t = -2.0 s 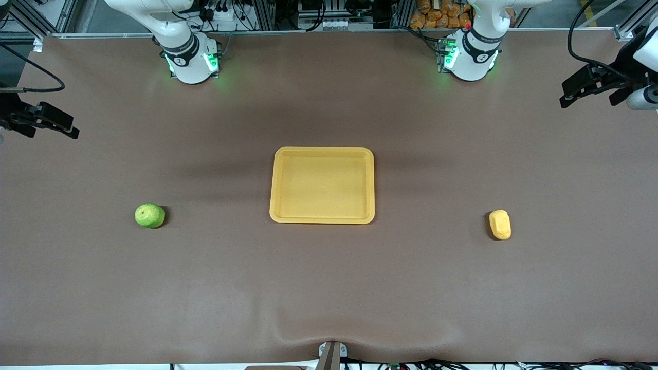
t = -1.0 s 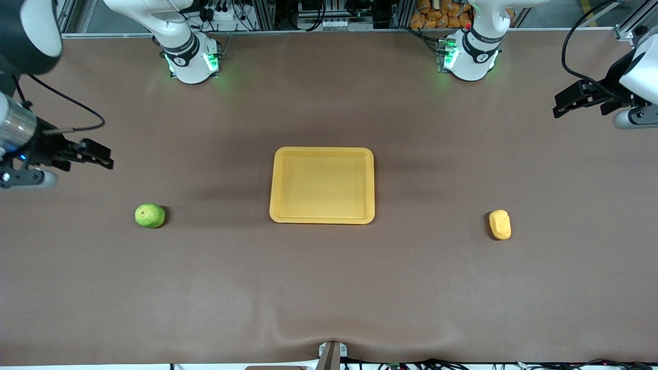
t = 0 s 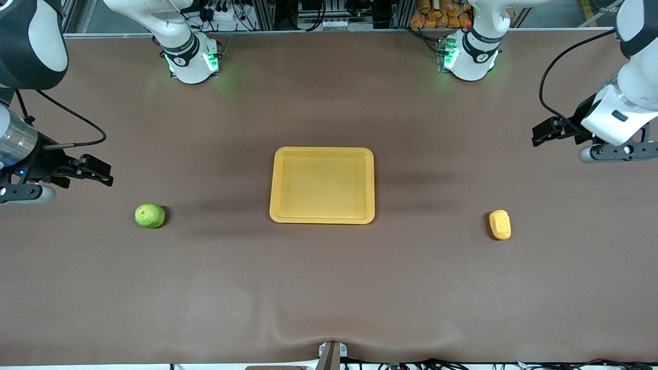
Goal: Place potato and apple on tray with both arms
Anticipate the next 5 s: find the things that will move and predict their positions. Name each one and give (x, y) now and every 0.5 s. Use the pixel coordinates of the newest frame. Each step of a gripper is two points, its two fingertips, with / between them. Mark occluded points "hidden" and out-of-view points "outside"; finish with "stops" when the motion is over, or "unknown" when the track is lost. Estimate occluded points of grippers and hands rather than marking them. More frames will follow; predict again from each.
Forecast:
robot's left gripper: (539, 144)/(579, 142) (526, 163)/(564, 160) (514, 185)/(549, 183) (505, 205)/(536, 203) (498, 215)/(528, 213) (500, 225)/(529, 223) (499, 232)/(526, 229) (494, 232)/(519, 230) (494, 231)/(515, 230) (497, 233)/(512, 231) (495, 233)/(509, 232)
robot's right gripper: (70, 184)/(110, 182) (96, 197)/(132, 195) (128, 226)/(162, 222) (127, 233)/(159, 229) (111, 233)/(142, 229) (108, 217)/(138, 213) (117, 211)/(145, 209) (126, 217)/(152, 216) (129, 217)/(155, 216) stops

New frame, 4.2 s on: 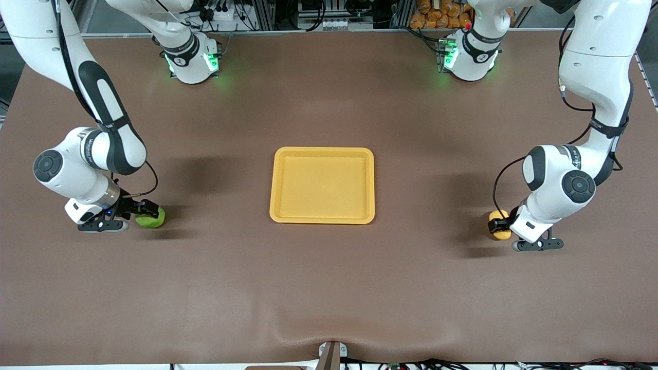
green apple: (150, 216) (149, 216) (147, 218) (151, 219) (165, 216) (183, 213) (201, 209) (205, 212) (215, 210) (233, 201) (251, 189)
yellow potato: (500, 224) (498, 225) (495, 226) (480, 225) (456, 219) (432, 213) (408, 207) (380, 198) (364, 192) hidden hidden
robot's left gripper: (495, 232)/(514, 230) (496, 233)/(510, 232) (492, 234)/(507, 233) (479, 232)/(494, 232) (450, 226)/(465, 227) (433, 222)/(449, 223) (403, 214)/(418, 215) (374, 201)/(389, 201) (359, 196)/(374, 196) (354, 194)/(368, 194) (354, 194)/(368, 194)
robot's right gripper: (130, 217)/(156, 215) (134, 217)/(154, 216) (133, 218)/(154, 217) (131, 221)/(153, 218) (153, 219)/(175, 217) (182, 213)/(203, 210) (187, 213)/(209, 204) (190, 217)/(211, 206) (198, 218)/(218, 206) (220, 203)/(240, 195) (237, 190)/(258, 188)

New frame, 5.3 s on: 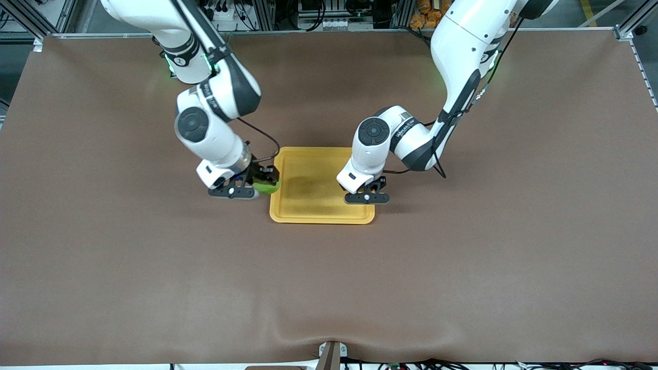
green apple: (265, 182) (284, 178) (286, 178) stops
robot's left gripper: (354, 194)/(368, 193) (350, 196)/(378, 195) (384, 198)/(416, 195) (418, 199)/(454, 196) (459, 196)/(497, 192) (498, 185)/(539, 181) (535, 169)/(580, 167) (552, 149)/(599, 149) (551, 123)/(598, 125) (552, 100)/(598, 102) (547, 97)/(593, 99)
robot's right gripper: (252, 181)/(274, 182) (269, 176)/(291, 178) (279, 177)/(300, 178) (279, 178)/(299, 179) (275, 178)/(302, 180) (233, 188)/(263, 190) (134, 181)/(168, 181) (76, 158)/(113, 155) (42, 131)/(83, 128) (41, 128)/(81, 125) (34, 126)/(76, 123)

